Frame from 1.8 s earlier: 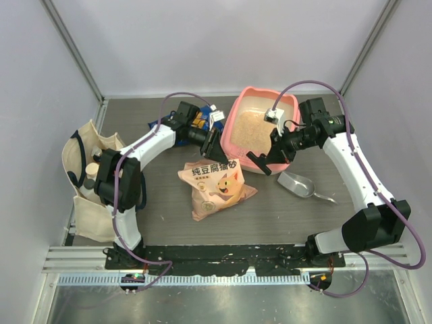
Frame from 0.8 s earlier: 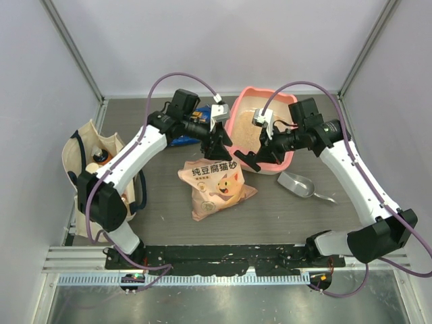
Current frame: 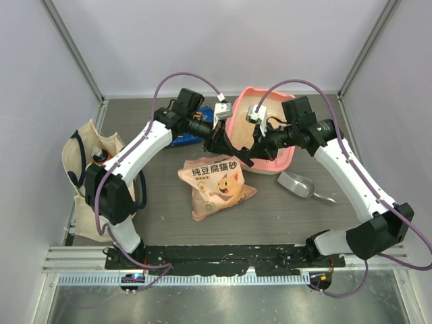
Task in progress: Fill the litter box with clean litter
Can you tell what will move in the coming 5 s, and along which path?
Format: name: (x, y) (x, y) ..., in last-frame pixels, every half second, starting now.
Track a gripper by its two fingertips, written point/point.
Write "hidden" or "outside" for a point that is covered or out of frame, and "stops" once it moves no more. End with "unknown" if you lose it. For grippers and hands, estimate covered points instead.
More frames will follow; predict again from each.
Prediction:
black bag clip: (242, 156) (238, 155) (243, 151) (244, 149) (244, 151) (245, 149) (244, 149) (247, 145) (252, 143) (254, 145) (253, 148)
robot's left gripper: (235, 152)/(235, 154) (230, 153)/(230, 154) (234, 148)/(234, 148) (235, 147)/(235, 147) (235, 148)/(235, 149) (235, 147)/(235, 147) (236, 146)/(236, 146) (234, 140)/(235, 149) (225, 150)/(225, 161) (225, 166)/(224, 175) (226, 173)/(226, 174)
robot's right gripper: (247, 156)/(247, 155) (251, 148)/(259, 135) (242, 152)/(246, 141) (242, 151)/(244, 145) (241, 150)/(244, 143) (241, 150)/(245, 143) (242, 149)/(245, 143) (245, 144)/(246, 143) (254, 142)/(255, 140) (254, 143)/(255, 141) (253, 148)/(254, 146)

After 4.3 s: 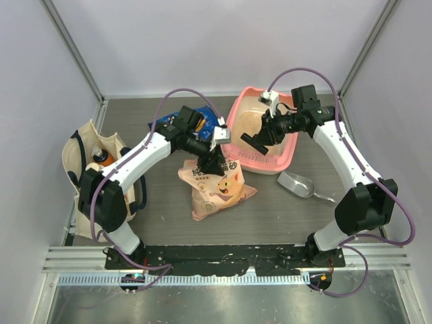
black bag clip: (254, 144) (254, 147) (253, 150) (255, 151) (253, 151) (252, 155) (253, 156) (251, 153) stops
robot's left gripper: (225, 164)/(225, 174) (226, 171)/(225, 175) (226, 171)/(227, 173) (235, 166)/(236, 167) (237, 166)/(237, 166) (235, 166)/(235, 167) (231, 162)/(233, 167) (230, 161)/(230, 163) stops
robot's right gripper: (254, 143)/(256, 141) (253, 144)/(255, 142) (253, 155)/(252, 152) (254, 149)/(254, 147) (253, 152)/(253, 149) (251, 157)/(251, 155) (252, 157)/(252, 154) (251, 151)/(250, 148) (249, 152)/(249, 149) (251, 148)/(250, 145) (252, 155)/(251, 152)

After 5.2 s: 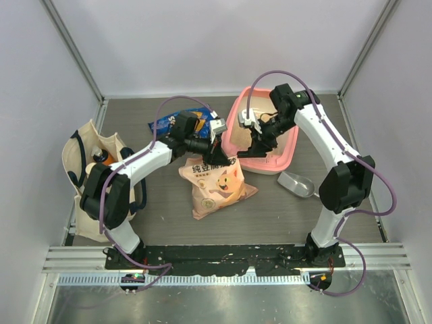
black bag clip: (252, 154) (249, 154) (244, 158) (237, 160) (232, 161) (229, 161) (226, 162) (224, 163) (222, 164) (219, 165) (218, 166)
robot's left gripper: (230, 163)/(230, 163) (230, 163)/(230, 163) (229, 162)/(229, 164) (217, 164)/(218, 167) (216, 168)/(216, 168) (216, 167)/(216, 167) (206, 169)/(208, 176) (199, 170)/(202, 177) (186, 167)/(195, 177) (178, 161)/(189, 171) (177, 161)/(188, 171)
robot's right gripper: (251, 154)/(251, 151) (248, 156)/(247, 153) (244, 159)/(243, 156) (242, 159)/(241, 156) (240, 160)/(239, 157) (240, 157)/(239, 154) (234, 161)/(232, 158) (229, 163)/(228, 160) (226, 165)/(225, 162) (222, 166)/(221, 163) (223, 170)/(221, 162)

